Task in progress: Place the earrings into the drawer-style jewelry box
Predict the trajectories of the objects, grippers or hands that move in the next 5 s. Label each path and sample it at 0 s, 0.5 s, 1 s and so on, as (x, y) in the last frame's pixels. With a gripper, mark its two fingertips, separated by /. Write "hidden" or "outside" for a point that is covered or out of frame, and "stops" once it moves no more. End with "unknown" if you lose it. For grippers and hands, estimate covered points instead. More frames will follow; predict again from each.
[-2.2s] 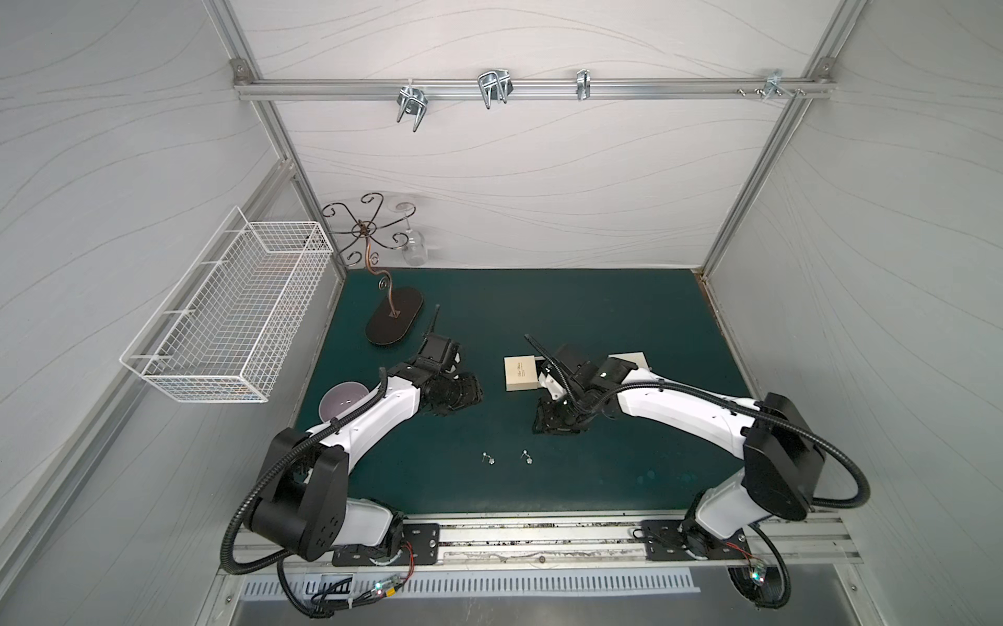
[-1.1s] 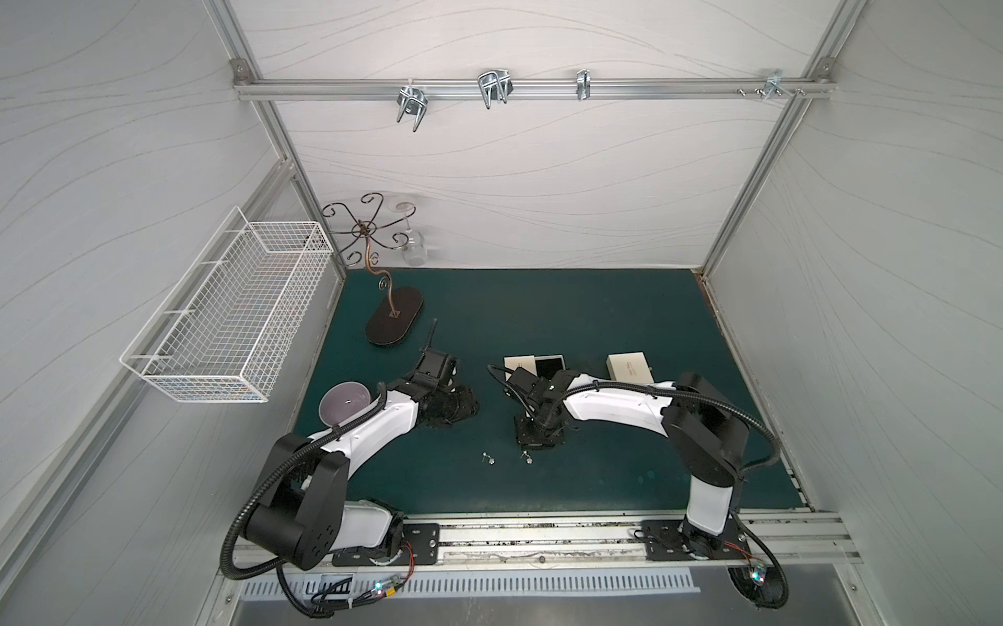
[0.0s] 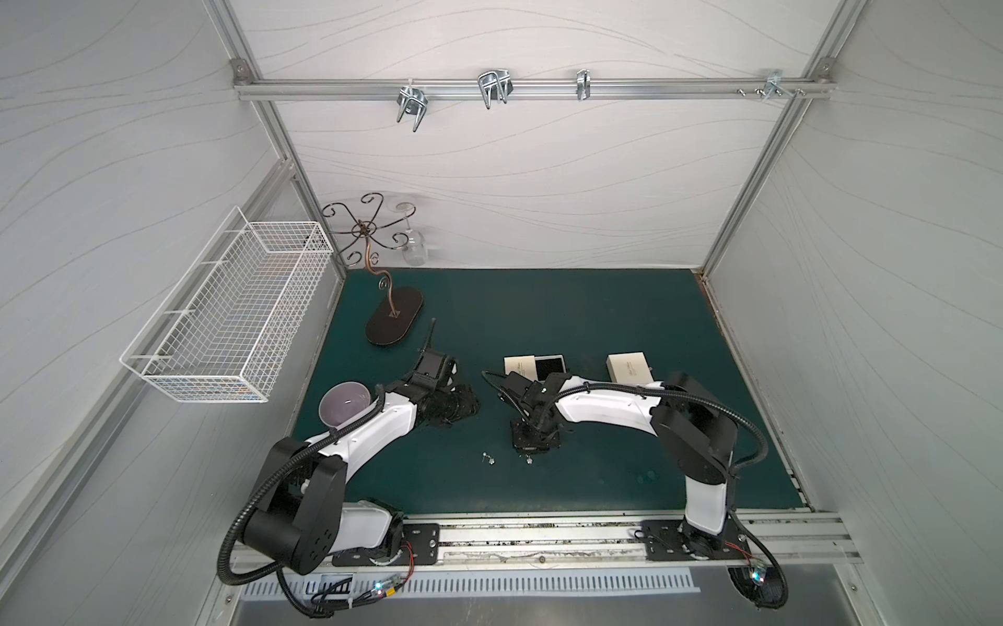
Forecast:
small pearl earring: (527, 457) (527, 457) (536, 433) (542, 414) (539, 408) (539, 407) (540, 405) (541, 403) (542, 401) (545, 391) (553, 387)
left gripper: (480, 410)/(475, 402) (481, 408)/(476, 401) (512, 412)/(509, 403) (530, 410)/(527, 403) (537, 405)/(534, 399) (539, 404)/(537, 399) (540, 402)/(538, 398) (540, 400)/(540, 397) (541, 398)/(541, 396) (545, 388)/(545, 387) (553, 383)/(553, 382)
right gripper: (523, 454)/(527, 454) (523, 454)/(527, 454) (534, 428)/(536, 428) (541, 409)/(543, 409) (539, 403)/(541, 403) (539, 402)/(541, 402) (540, 401)/(542, 400) (541, 399)/(543, 397) (542, 398)/(544, 394) (549, 376)/(549, 369) (556, 382)/(556, 376)

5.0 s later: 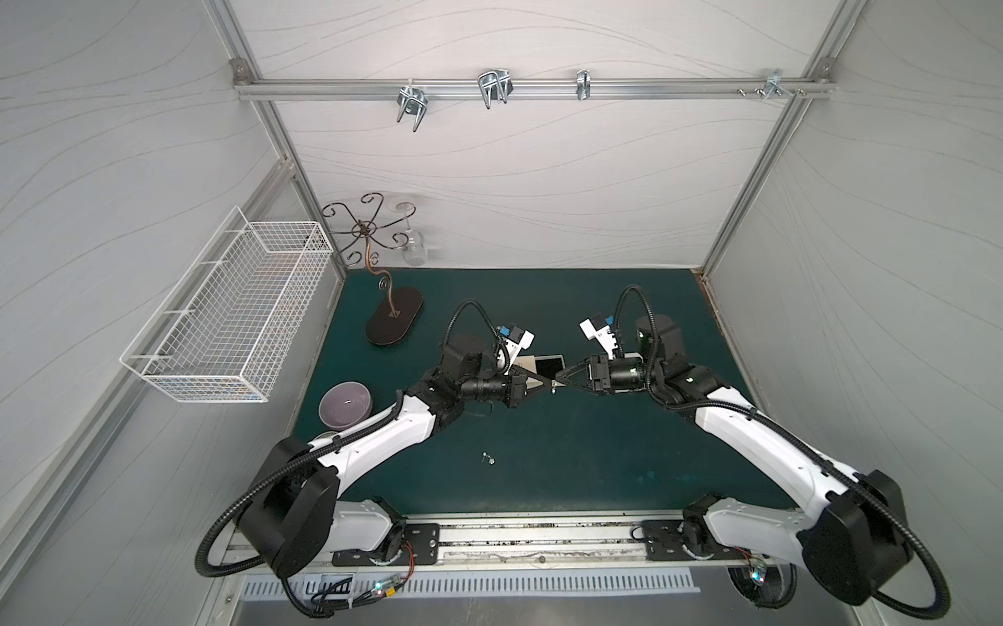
small pearl earring: (553, 387) (556, 383) (556, 382) (556, 382) (557, 382) (558, 382) (558, 381) (556, 379) (561, 369) stops
left gripper: (553, 383)/(553, 382) (556, 380)/(556, 379) (558, 379)/(558, 377) (558, 379)/(558, 377) (558, 379)/(558, 377) (558, 379)/(558, 377) (558, 379)/(557, 376) (556, 380)/(555, 374) (516, 376)/(515, 369) (505, 401)/(501, 393) (507, 402)/(504, 394)

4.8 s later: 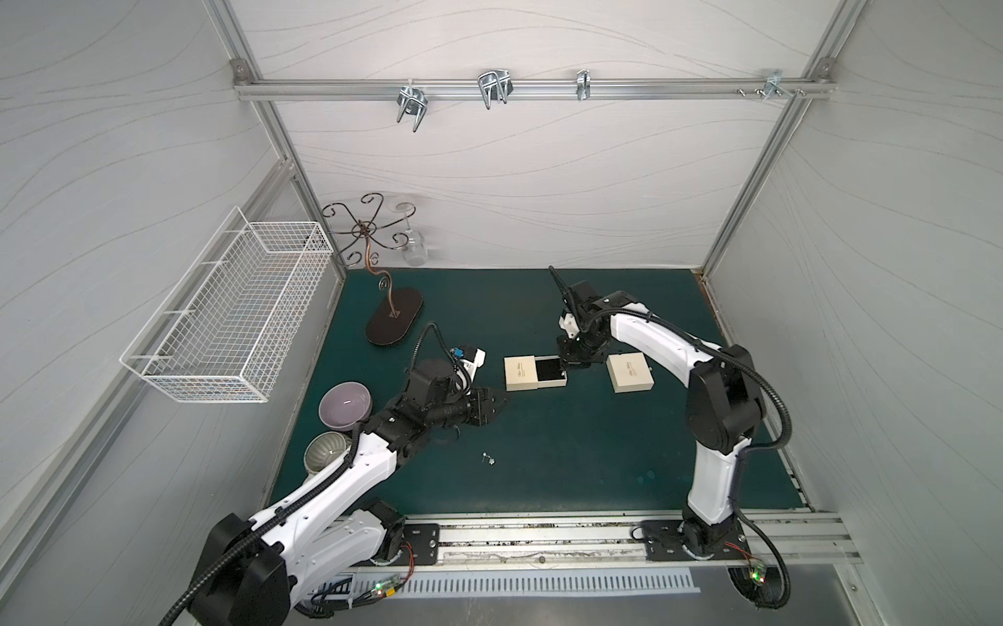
left gripper: (508, 402)/(505, 394) (507, 402)/(504, 394) (505, 402)/(502, 394) (505, 402)/(501, 394) (505, 402)/(501, 394) (505, 402)/(501, 394) (505, 402)/(501, 394) (505, 402)/(501, 394) (501, 402)/(498, 394) (482, 399)/(478, 391) (455, 402)/(450, 395)
right gripper: (564, 366)/(566, 365) (563, 368)/(565, 367) (562, 370)/(563, 369) (560, 371)/(562, 369) (559, 370)/(560, 368) (558, 369)/(559, 368) (557, 369)/(558, 368) (554, 371)/(560, 368) (552, 367)/(561, 365) (541, 383)/(551, 380) (507, 418)/(516, 415)

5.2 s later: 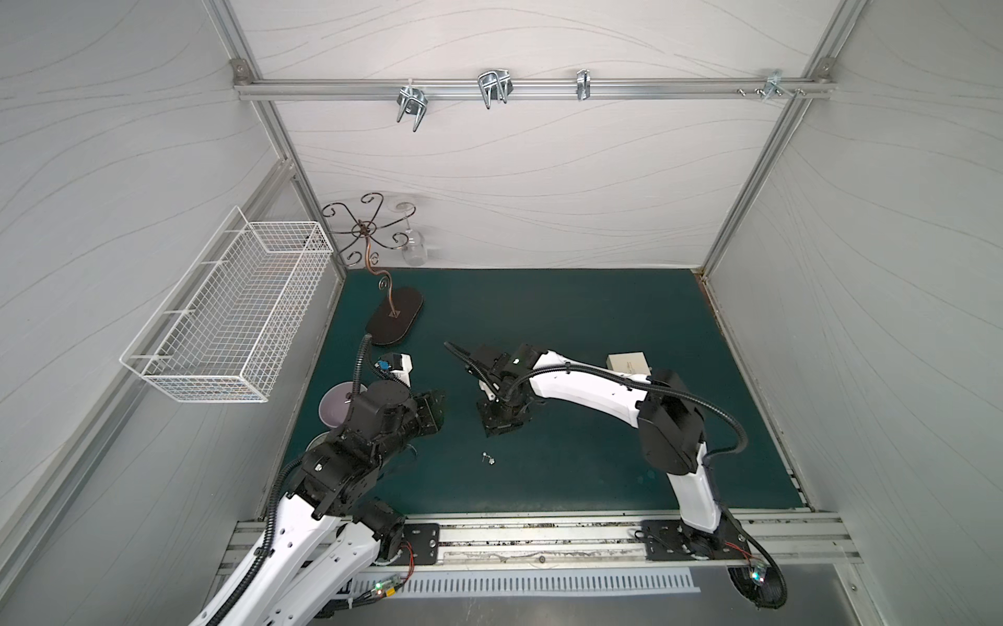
small pearl earring: (487, 459) (487, 459) (487, 459) (487, 459) (487, 459) (487, 459) (504, 445) (523, 427) (526, 419) stops
left gripper: (444, 405)/(437, 399) (438, 412)/(432, 405) (437, 414)/(431, 408) (438, 415)/(432, 409) (440, 416)/(434, 410) (442, 417)/(436, 411) (461, 415)/(456, 408) (491, 412)/(487, 404) (516, 412)/(513, 404) (523, 411)/(521, 406) (525, 410)/(524, 407)
right gripper: (487, 435)/(497, 434) (476, 448)/(485, 447) (478, 454)/(487, 452) (481, 456)/(487, 455) (482, 457)/(486, 457) (483, 457)/(486, 457) (500, 442)/(503, 442) (521, 422)/(524, 422) (525, 413)/(528, 413) stops

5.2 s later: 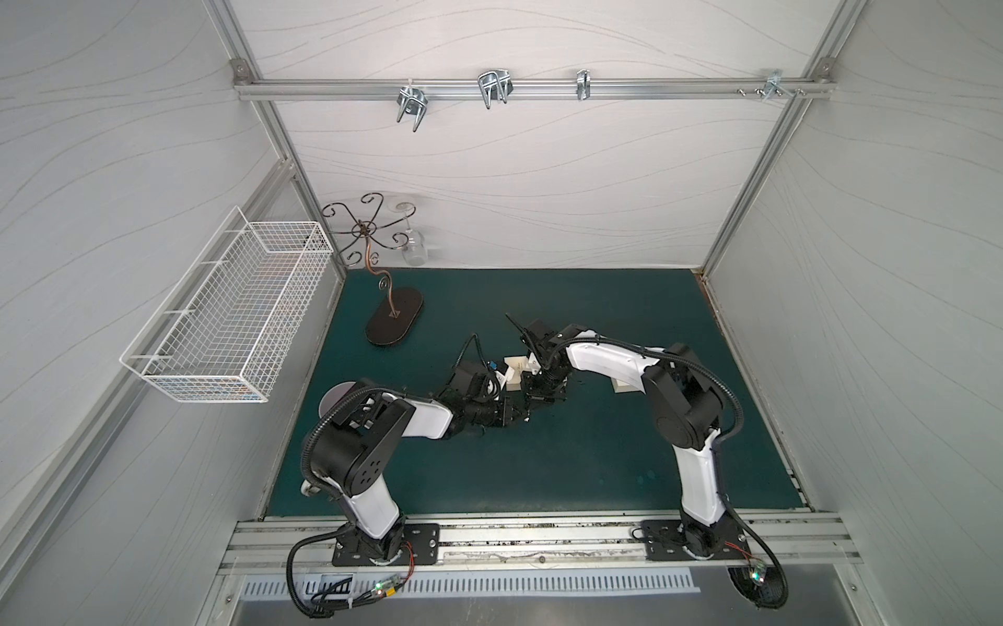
small pearl earring: (527, 415) (527, 414) (525, 412) (523, 409) (523, 407) (531, 394) (539, 383) stops
left gripper: (527, 410)/(525, 407) (527, 409)/(526, 407) (525, 408)/(525, 406) (523, 406)/(523, 405) (523, 404)/(523, 402) (531, 391)/(531, 389) (538, 380)/(538, 378) stops
right gripper: (527, 408)/(530, 408) (526, 407)/(530, 407) (524, 407)/(530, 406) (523, 406)/(530, 404) (530, 399)/(534, 396) (545, 379)/(547, 374) (553, 367)/(553, 360) (549, 372)/(549, 366) (544, 380)/(543, 375) stops

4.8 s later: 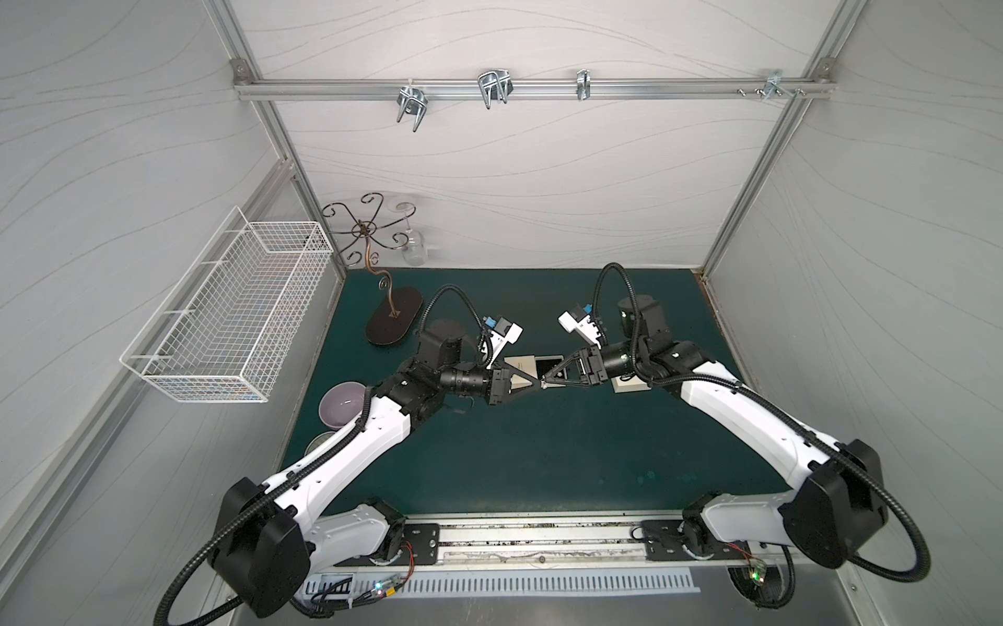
left gripper: (542, 383)/(542, 382) (541, 382)/(541, 380) (541, 382)/(541, 380) (541, 382)/(541, 380) (541, 382)/(541, 380) (541, 383)/(540, 378) (517, 386)/(515, 379) (492, 390)/(489, 382) (491, 397)/(488, 389) stops

